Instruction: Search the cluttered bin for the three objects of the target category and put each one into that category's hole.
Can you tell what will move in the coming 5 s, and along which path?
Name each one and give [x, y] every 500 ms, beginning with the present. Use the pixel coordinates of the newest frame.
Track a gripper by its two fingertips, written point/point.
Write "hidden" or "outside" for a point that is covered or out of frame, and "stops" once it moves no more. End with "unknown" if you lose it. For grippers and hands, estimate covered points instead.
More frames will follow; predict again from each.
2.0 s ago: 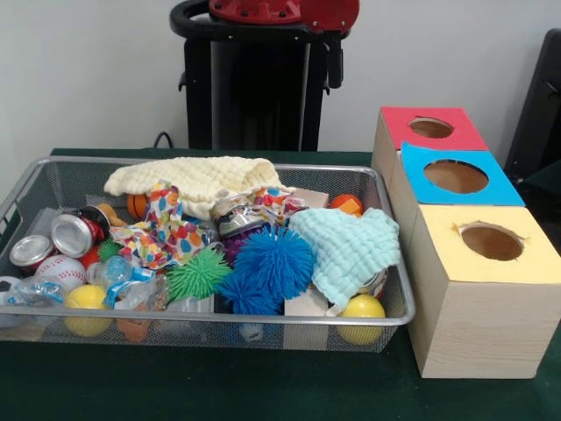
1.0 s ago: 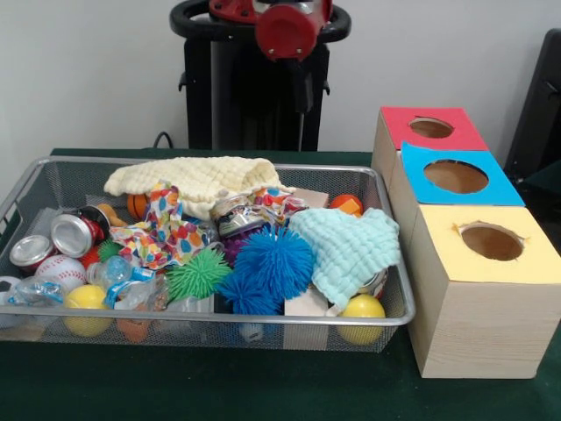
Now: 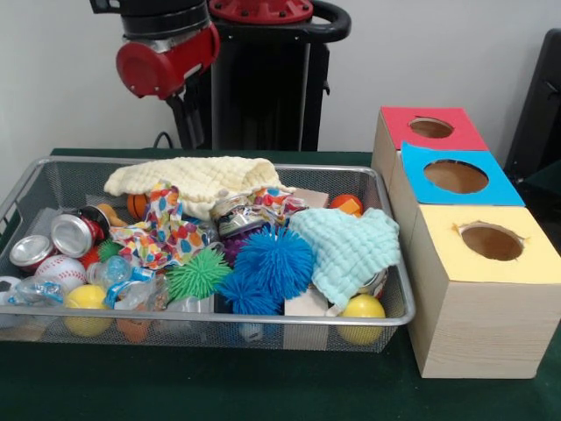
robot gripper: [191, 149]/[198, 144] [181, 168]/[189, 163] [144, 174]/[153, 168] [121, 179]/[131, 173] [131, 188]/[140, 182] [143, 193]/[151, 186] [143, 195]/[151, 188] [137, 195]/[146, 189] [132, 197]/[141, 191] [125, 199]/[134, 192] [114, 201]/[124, 194]

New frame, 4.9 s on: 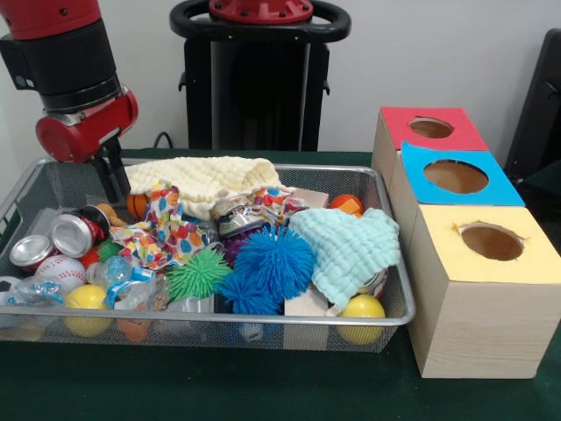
robot gripper: [115, 202]/[124, 194] [107, 198]/[116, 192] [93, 189]/[104, 183] [86, 186]/[98, 180] [76, 189]/[100, 174] [70, 193]/[106, 169] [67, 190]/[104, 168] [52, 182]/[93, 164] [58, 166]/[102, 158] [71, 156]/[113, 159] [91, 175]/[130, 181]

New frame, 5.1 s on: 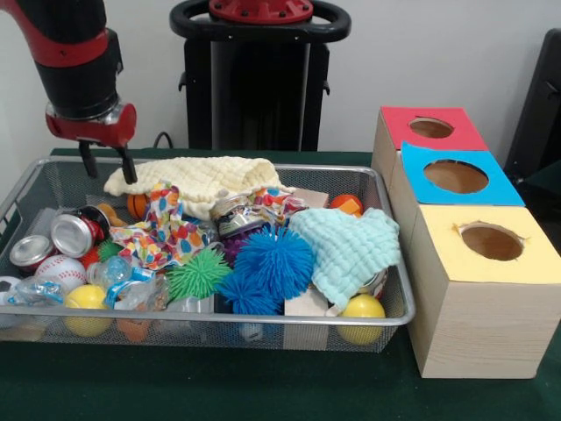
small brown plush bear: [108, 218] [108, 218] [110, 218] [107, 220] [104, 225] [102, 230] [101, 232] [101, 232] [99, 231] [95, 225] [87, 201]
robot gripper: [93, 177]/[131, 183] [98, 202]/[136, 208] [110, 206]/[147, 213] [103, 208]/[141, 217] [86, 215]/[125, 224] [76, 220]/[117, 230] [76, 221]/[118, 232] [78, 221]/[116, 231] [89, 223]/[104, 226] [83, 215]/[94, 217] [73, 188]/[84, 190]

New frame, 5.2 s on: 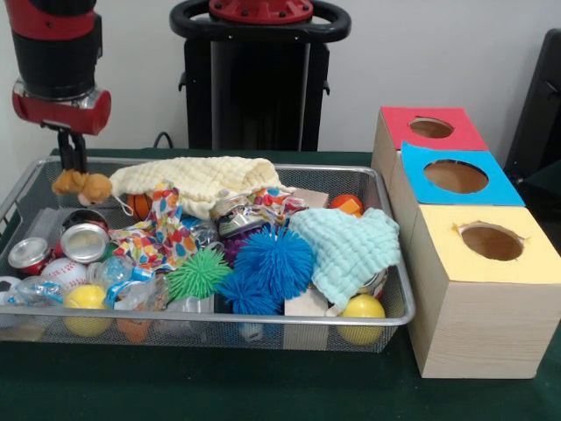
small brown plush bear: [83, 187] [97, 142] [139, 86] [198, 47] [252, 32] [302, 29] [341, 40] [364, 58] [380, 68] [390, 77] [392, 89]
robot gripper: [69, 174]/[81, 175] [83, 127]/[96, 129] [125, 71]/[138, 73] [186, 31]/[198, 32] [243, 15]/[253, 17] [293, 13]/[303, 15] [333, 24]/[344, 26] [357, 41]/[368, 44] [374, 51]/[385, 54] [384, 59]/[395, 63] [382, 76]/[392, 79]

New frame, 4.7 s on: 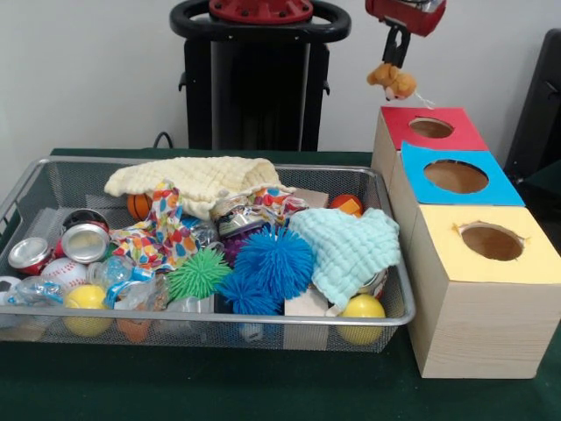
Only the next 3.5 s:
small brown plush bear: [393, 82] [391, 94] [401, 97] hidden hidden hidden hidden hidden
robot gripper: [387, 64]/[397, 68] [379, 83]/[389, 87] [398, 83]/[409, 88] [426, 58]/[437, 62] [435, 51]/[446, 56] [423, 82]/[434, 87] [393, 94]/[404, 98] [370, 95]/[382, 99]

